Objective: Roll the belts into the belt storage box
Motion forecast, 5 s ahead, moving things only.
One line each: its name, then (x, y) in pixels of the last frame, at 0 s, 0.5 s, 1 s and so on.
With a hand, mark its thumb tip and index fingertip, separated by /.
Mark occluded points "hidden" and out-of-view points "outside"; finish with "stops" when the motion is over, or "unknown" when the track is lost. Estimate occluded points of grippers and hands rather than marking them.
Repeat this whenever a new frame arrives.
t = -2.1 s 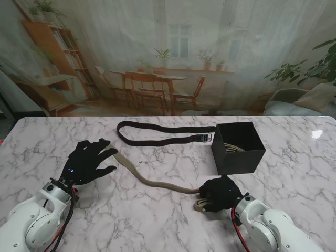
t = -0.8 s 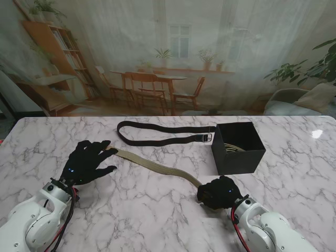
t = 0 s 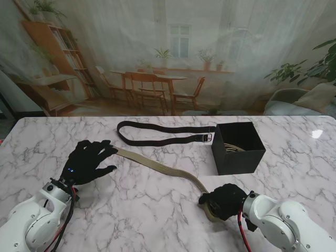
right robot hand: (211, 208)/(200, 203) (213, 208)/(201, 205) (214, 209)/(202, 204) (214, 210)/(203, 202) (215, 210)/(203, 203) (215, 210)/(205, 204) (213, 209)/(205, 203) (211, 209)/(203, 199) (212, 209)/(204, 196) (215, 209)/(204, 195) (219, 209)/(206, 194)

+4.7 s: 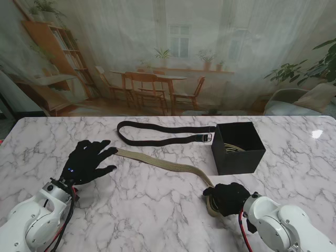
khaki woven belt: (180, 174) (182, 174) (182, 174) (182, 174) (182, 175) (184, 176) (187, 178) (188, 180) (189, 180) (187, 180) (186, 179)
right robot hand: (217, 209)/(204, 195) (221, 208)/(207, 194) (222, 207)/(208, 198) (220, 208)/(210, 199) (217, 208)/(209, 196) (215, 209)/(211, 196) (216, 208)/(212, 194) (227, 203)/(212, 190) (233, 201)/(210, 192) (225, 207)/(207, 200) (218, 206)/(208, 197)

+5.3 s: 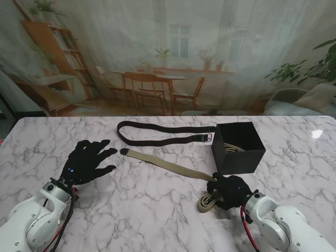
khaki woven belt: (186, 178) (187, 180) (186, 183) (186, 182) (188, 182) (192, 185) (191, 182) (191, 182) (194, 183) (197, 184) (202, 185)
right robot hand: (216, 204)/(209, 192) (214, 207)/(207, 195) (209, 207)/(198, 190) (204, 206)/(198, 200) (204, 207)/(199, 202) (216, 207)/(201, 203) (217, 208)/(203, 203) (216, 208)/(204, 203) (213, 209)/(203, 203) (209, 210)/(201, 202) (204, 210)/(198, 200)

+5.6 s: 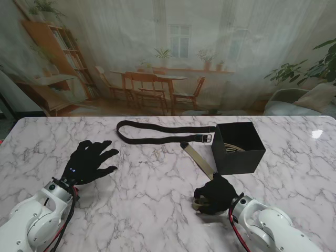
khaki woven belt: (207, 187) (209, 189) (210, 191) (209, 191) (208, 192) (207, 193) (206, 195) (204, 197) (204, 197) stops
right robot hand: (197, 211)/(195, 198) (204, 202)/(205, 186) (210, 195)/(212, 178) (208, 202)/(210, 184) (206, 209)/(208, 190) (204, 215)/(206, 196) (203, 218)/(204, 202) (202, 226)/(197, 204) (198, 222)/(197, 202) (193, 216)/(193, 198) (193, 212)/(186, 195)

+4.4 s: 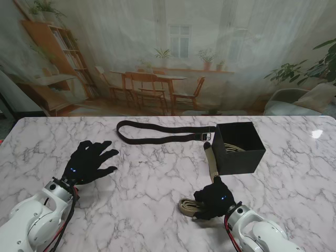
khaki woven belt: (203, 196) (205, 195) (207, 195) (207, 200) (207, 200) (207, 200) (205, 203) (206, 205) (209, 210) stops
right robot hand: (194, 217)/(196, 200) (193, 212)/(185, 193) (194, 214)/(192, 203) (202, 227)/(193, 206) (214, 220)/(193, 204) (212, 217)/(194, 206) (203, 224)/(197, 207) (204, 223)/(197, 210) (204, 233)/(201, 220) (200, 231)/(194, 220) (198, 233)/(191, 207)

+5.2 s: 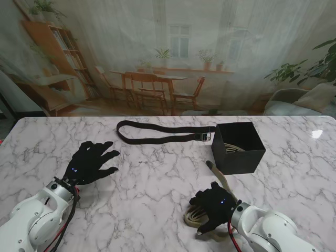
khaki woven belt: (208, 212) (208, 210) (206, 203) (208, 202) (209, 204) (210, 204) (210, 204) (211, 204) (211, 205) (207, 207) (205, 206)
right robot hand: (198, 233)/(190, 203) (196, 221)/(184, 203) (187, 213)/(184, 193) (190, 208)/(190, 188) (194, 202)/(194, 181) (202, 203)/(190, 188) (211, 204)/(185, 197) (214, 205)/(189, 201) (214, 207)/(192, 200) (208, 212)/(196, 202) (207, 216)/(199, 200)

